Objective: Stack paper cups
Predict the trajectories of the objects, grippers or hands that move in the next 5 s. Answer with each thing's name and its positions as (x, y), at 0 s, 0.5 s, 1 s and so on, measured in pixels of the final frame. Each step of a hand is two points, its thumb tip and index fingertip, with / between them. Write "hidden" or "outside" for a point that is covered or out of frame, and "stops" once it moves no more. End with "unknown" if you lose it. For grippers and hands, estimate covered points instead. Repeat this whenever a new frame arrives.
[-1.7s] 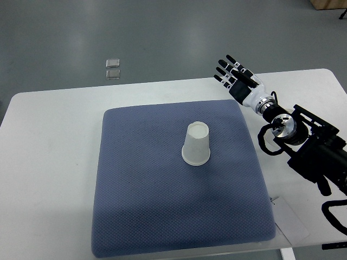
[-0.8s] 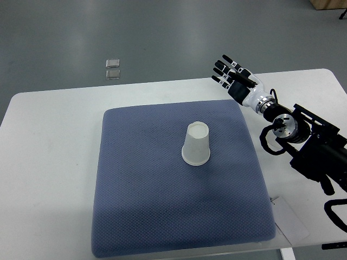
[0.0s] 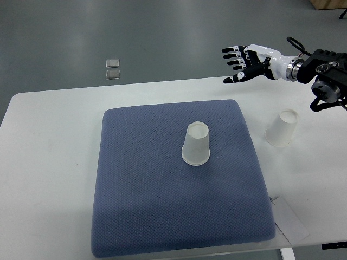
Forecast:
white paper cup: (281, 129) (281, 129) (281, 129) (281, 129) (281, 129) (281, 129) (282, 128) (282, 127) (284, 107) (286, 78) (270, 59)
five-fingered robot hand: (224, 82)/(222, 51) (267, 99)/(255, 72) (301, 114)/(282, 89) (300, 119)/(282, 93) (294, 128)/(280, 101) (288, 132)/(276, 106) (288, 131)/(279, 107) (288, 130)/(281, 108) (292, 110)/(284, 88) (296, 80)/(285, 59) (281, 62)/(267, 41)

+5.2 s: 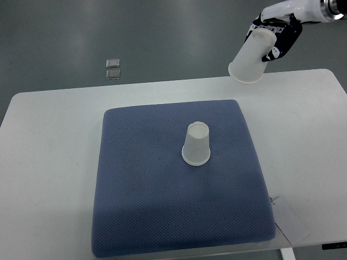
white paper cup: (251, 57) (208, 72) (194, 86) (193, 95) (195, 105) (197, 110) (200, 112) stops
five-fingered robot hand: (263, 60)/(246, 39) (220, 74)/(200, 54) (206, 87)/(183, 70) (205, 96)/(182, 80) (207, 106)/(185, 90) (209, 111)/(188, 96) (211, 113)/(191, 98) (212, 114)/(192, 98) (213, 115)/(192, 99) stops

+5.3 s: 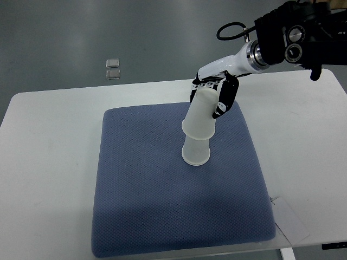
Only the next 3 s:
white paper cup: (200, 115) (196, 140) stops
five-fingered robot hand: (214, 118)/(191, 101) (214, 118)/(189, 99) (215, 109)/(191, 88) (208, 73)/(198, 48) (219, 65)/(213, 41) (236, 65)/(230, 45) (249, 65)/(243, 48)

